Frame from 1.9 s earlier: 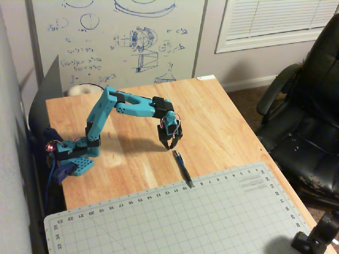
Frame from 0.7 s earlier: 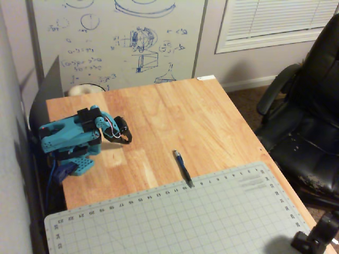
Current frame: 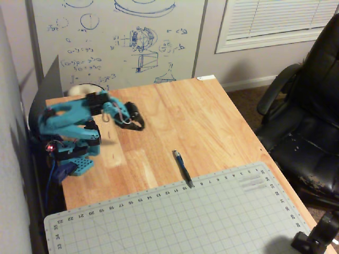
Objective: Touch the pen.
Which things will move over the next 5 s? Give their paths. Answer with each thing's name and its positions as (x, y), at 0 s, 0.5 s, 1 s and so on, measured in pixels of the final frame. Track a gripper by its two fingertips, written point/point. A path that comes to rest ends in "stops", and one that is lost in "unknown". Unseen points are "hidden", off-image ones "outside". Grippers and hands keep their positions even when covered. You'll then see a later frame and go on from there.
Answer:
black robot gripper: (141, 130)/(143, 129) (169, 146)/(171, 145) (181, 154)/(184, 153) (182, 158)/(185, 157) (181, 159)/(184, 158) (180, 156)/(184, 155) (176, 157)/(180, 156) (174, 158)/(178, 157) (176, 156)/(180, 156) (175, 160)/(177, 159) (179, 157)/(181, 157)

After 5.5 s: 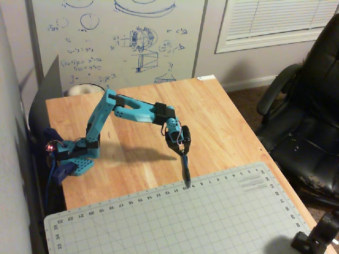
black robot gripper: (182, 155)/(185, 155) (183, 153)/(186, 152) (189, 151)/(192, 150) (190, 151)/(193, 150) (189, 153)/(192, 151) (188, 154)/(191, 153) stops

